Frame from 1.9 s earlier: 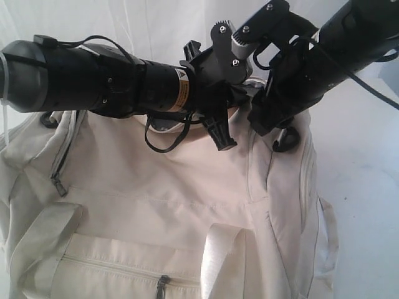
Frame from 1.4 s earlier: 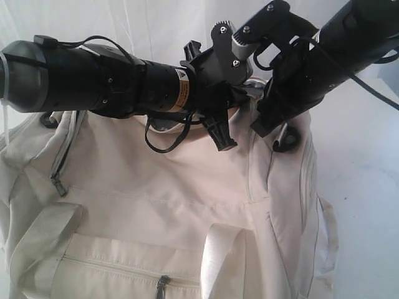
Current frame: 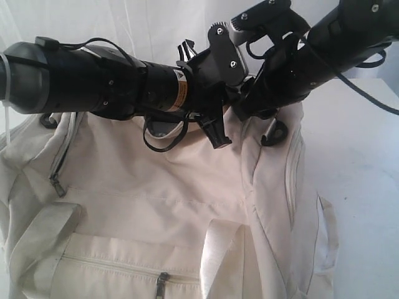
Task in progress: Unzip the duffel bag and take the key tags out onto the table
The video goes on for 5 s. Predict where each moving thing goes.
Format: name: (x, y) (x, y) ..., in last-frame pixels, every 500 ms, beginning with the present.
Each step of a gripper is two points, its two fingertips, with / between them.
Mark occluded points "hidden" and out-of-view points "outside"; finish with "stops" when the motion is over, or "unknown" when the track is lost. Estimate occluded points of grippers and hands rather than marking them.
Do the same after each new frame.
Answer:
beige duffel bag: (165, 201) (166, 199) (166, 198) (166, 198) (166, 198) (166, 197) (167, 194) (168, 192) (168, 191) stops
robot's left gripper: (267, 98)/(270, 104) (267, 99)/(270, 104) (272, 85)/(275, 91) (272, 86)/(275, 91) (272, 83)/(274, 88) (270, 81)/(273, 87) (273, 64)/(276, 70) (276, 59)/(279, 65) (275, 55)/(278, 60) (272, 47)/(275, 53) (268, 32)/(283, 54)
robot's right gripper: (236, 114)/(261, 95) (257, 89)/(279, 65) (243, 95)/(262, 85) (246, 97)/(251, 95) (251, 104)/(254, 103) (253, 124)/(253, 124) (230, 112)/(251, 106) (235, 125)/(251, 121) (228, 118)/(242, 115) (236, 114)/(249, 110) (241, 107)/(255, 101)

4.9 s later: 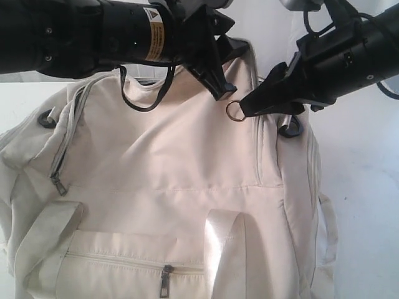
robot's left gripper: (266, 31)/(285, 57) (264, 24)/(274, 38) (169, 50)/(190, 66) (137, 90)/(157, 103) (137, 90)/(156, 103) (137, 90)/(156, 103) (137, 90)/(156, 103) (137, 90)/(156, 103) (131, 83)/(151, 96) (125, 73)/(147, 87) (89, 12)/(116, 21)
robot's right gripper: (239, 108)/(253, 102) (244, 110)/(257, 103) (230, 109)/(248, 96) (213, 125)/(227, 103) (233, 144)/(243, 120) (245, 145)/(248, 136) (245, 135)/(246, 134) (249, 167)/(250, 165) (248, 192)/(248, 191) (248, 263)/(249, 259) (211, 102)/(249, 73)

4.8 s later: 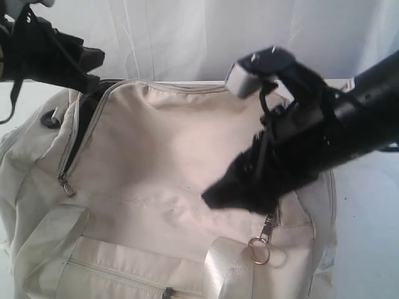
robot's left gripper: (114, 51)/(138, 63) outside outside outside outside stops
robot's right gripper: (209, 218)/(237, 183) (212, 77)/(252, 52) (230, 110)/(259, 98) (241, 81)/(242, 80) outside outside (139, 246)/(175, 181) (137, 160)/(179, 124) (123, 195)/(156, 163) (131, 200)/(146, 184) (135, 152)/(147, 144)

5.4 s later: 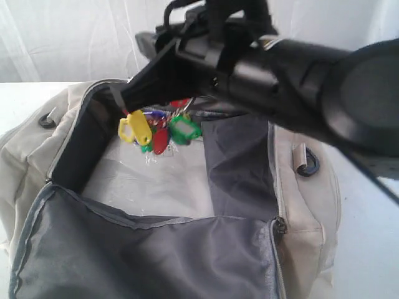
beige duffel bag: (169, 196) (169, 196) (169, 196) (156, 195) (140, 193) (125, 191) (132, 191) (136, 192) stops
ring of colourful key tags: (160, 127) (260, 161) (361, 196) (355, 201) (321, 198) (288, 196) hidden hidden (308, 228) (311, 227) (314, 226)
robot's left gripper: outside outside outside outside stops
robot's right gripper: (138, 47)/(156, 39) outside outside (360, 181)/(378, 180) (262, 188)/(275, 187) (209, 169)/(222, 168) (283, 149)/(298, 148) (327, 175)/(343, 173) (314, 173)/(351, 171) (311, 140)/(366, 141) (371, 92)/outside

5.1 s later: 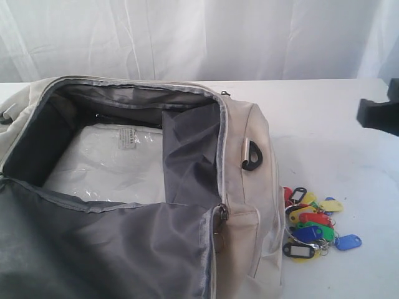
robot's right gripper: (388, 91)/outside (389, 138)/(389, 138) (333, 208)/(333, 208) stops

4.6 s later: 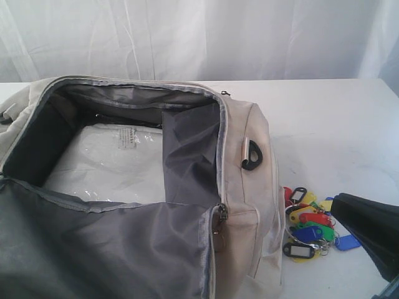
robot's right gripper: (331, 210)/(331, 210) (331, 210)/(331, 210) (377, 179)/(377, 179) outside outside outside outside outside stops

